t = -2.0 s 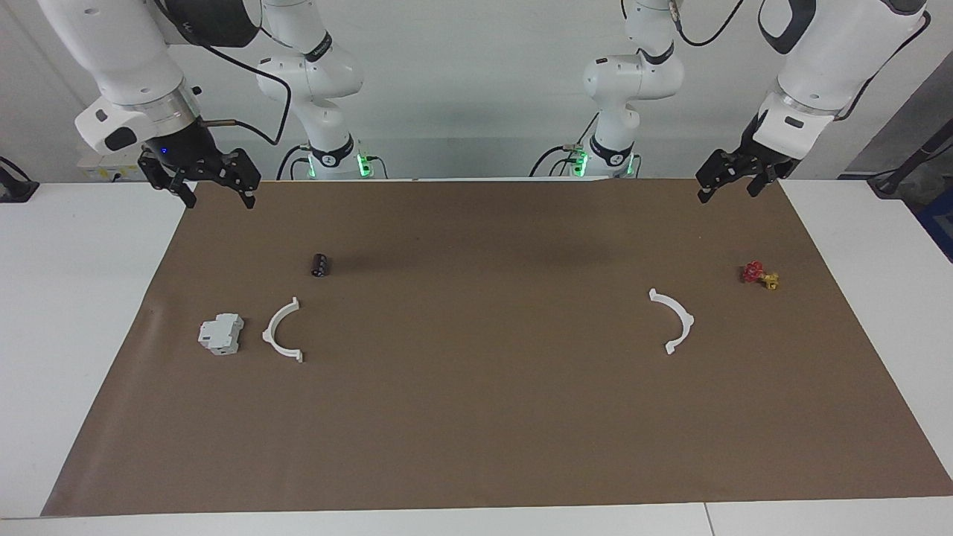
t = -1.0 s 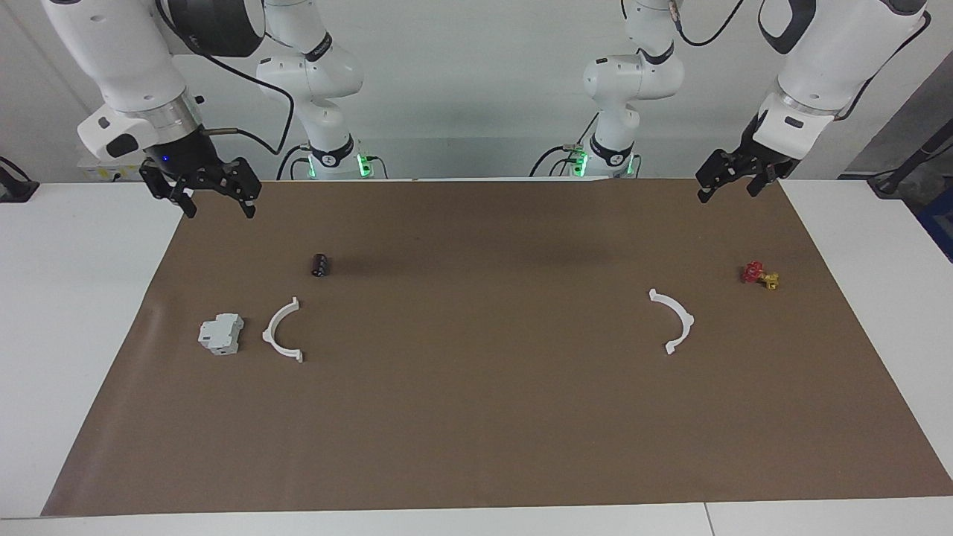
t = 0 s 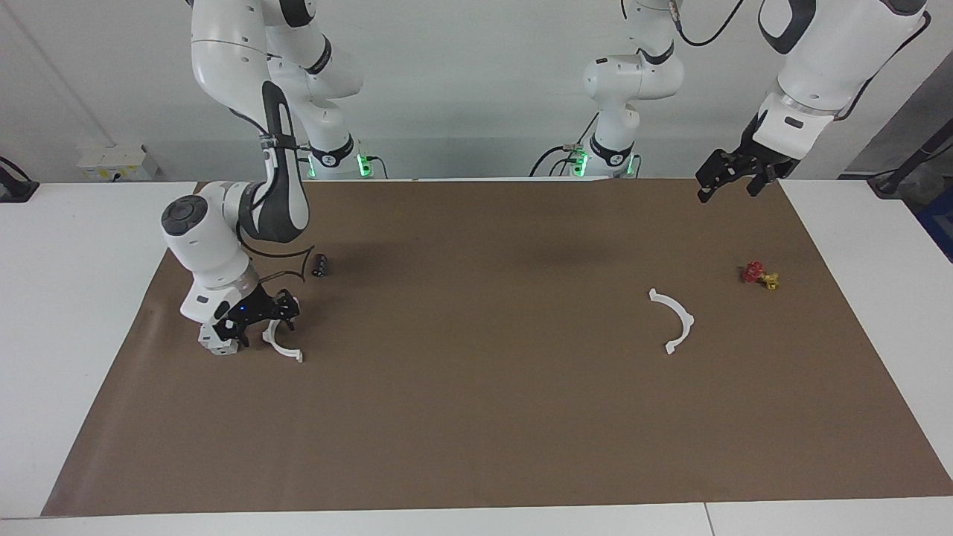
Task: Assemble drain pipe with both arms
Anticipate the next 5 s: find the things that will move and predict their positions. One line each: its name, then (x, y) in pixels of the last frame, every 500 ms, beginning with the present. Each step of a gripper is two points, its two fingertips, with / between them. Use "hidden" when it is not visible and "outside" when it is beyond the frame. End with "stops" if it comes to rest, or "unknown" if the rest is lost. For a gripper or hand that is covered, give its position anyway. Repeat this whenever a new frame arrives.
white half-ring pipe clamp: (281, 329) (284, 328) (286, 330) (379, 321) (443, 321) (465, 320) stops
robot's left gripper: (708, 196)/(754, 190) (708, 196)/(754, 190) (708, 196)/(754, 190) (708, 196)/(754, 190) (708, 196)/(754, 190) (708, 196)/(754, 190) (708, 196)/(754, 190) (708, 196)/(754, 190) (710, 197)/(754, 190) (704, 234)/(745, 226) (679, 281)/(715, 271)
robot's right gripper: (246, 343)/(288, 328) (266, 343)/(281, 337) (275, 343)/(284, 340) (368, 329)/(378, 327) (428, 329)/(437, 328) (447, 331)/(456, 329) (445, 331)/(464, 326) (374, 321)/(420, 317) (255, 281)/(305, 284) (179, 229)/(231, 231) (169, 225)/(222, 226)

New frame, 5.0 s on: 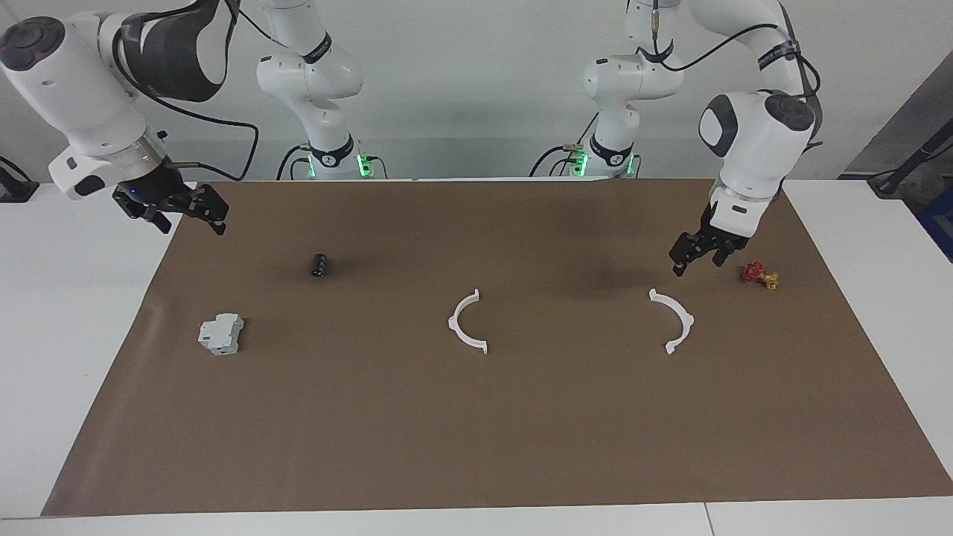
white half-ring pipe clamp: (675, 320) (675, 320) (675, 320) (675, 320) (669, 320) (626, 316) (589, 314) (559, 318) (527, 322) (507, 319) (499, 317)
robot's left gripper: (679, 280)/(715, 270) (668, 289)/(702, 279) (662, 296)/(693, 287) (659, 304)/(690, 295) (665, 306)/(681, 301) (649, 306)/(652, 305) (590, 299)/(592, 297) (540, 307)/(542, 305) (518, 304)/(519, 302) (503, 304)/(505, 302) (495, 300)/(497, 298)
robot's right gripper: (169, 226)/(222, 227) (170, 212)/(225, 213) (176, 212)/(231, 213) (185, 208)/(239, 209) stops

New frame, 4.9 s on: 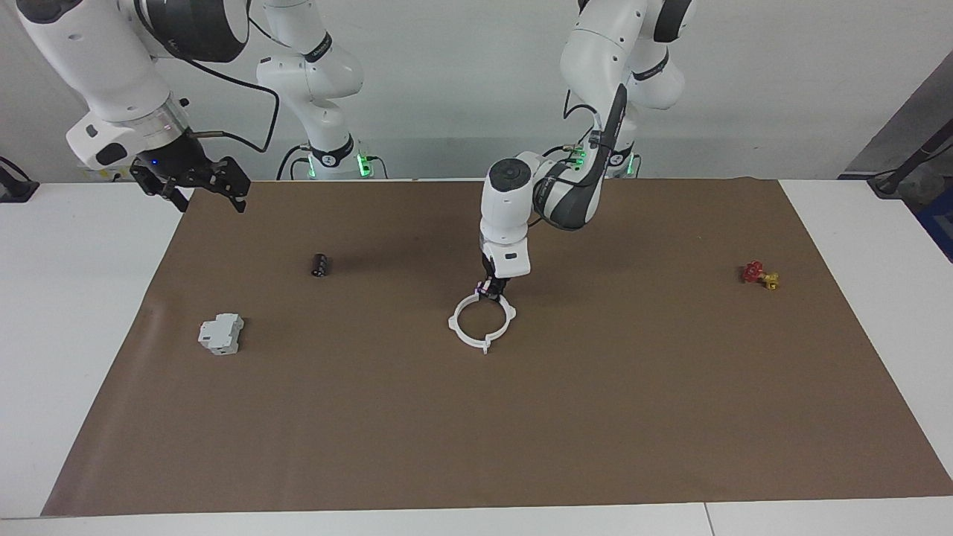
robot's left gripper: (496, 300)/(497, 298) (496, 300)/(498, 298) (500, 306)/(501, 304) (498, 306)/(500, 304) (498, 307)/(499, 304) (498, 307)/(500, 305) (498, 307)/(499, 305) (494, 312)/(500, 303) (486, 322)/(506, 294) (487, 322)/(506, 294) (511, 311)/(530, 282)

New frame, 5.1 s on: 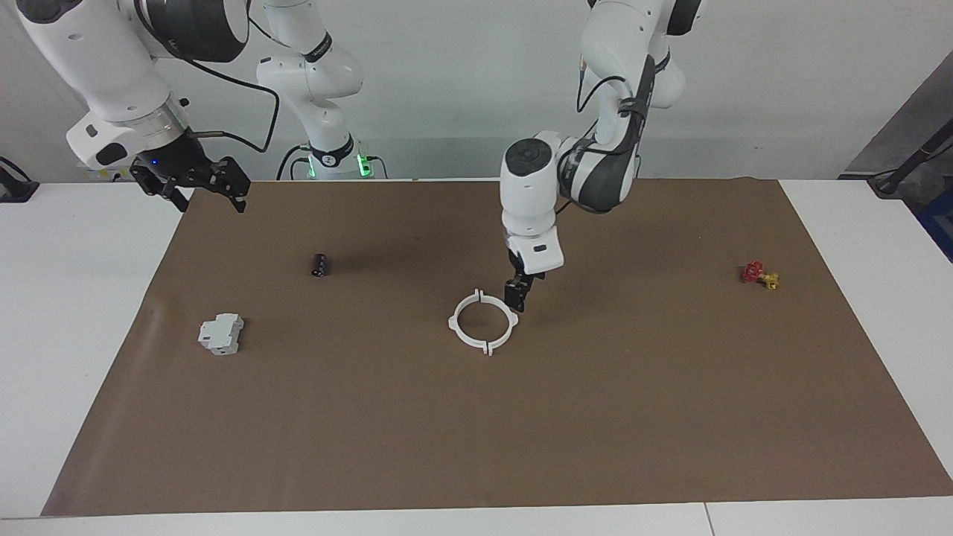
robot's left gripper: (518, 310)/(537, 280) (641, 254)/(672, 228) (743, 182)/(784, 167) (720, 193)/(763, 182) (716, 196)/(763, 191) (712, 193)/(757, 189) (713, 196)/(760, 192) (723, 196)/(771, 192) (722, 195)/(771, 193) (724, 195)/(772, 193) (730, 200)/(779, 197)

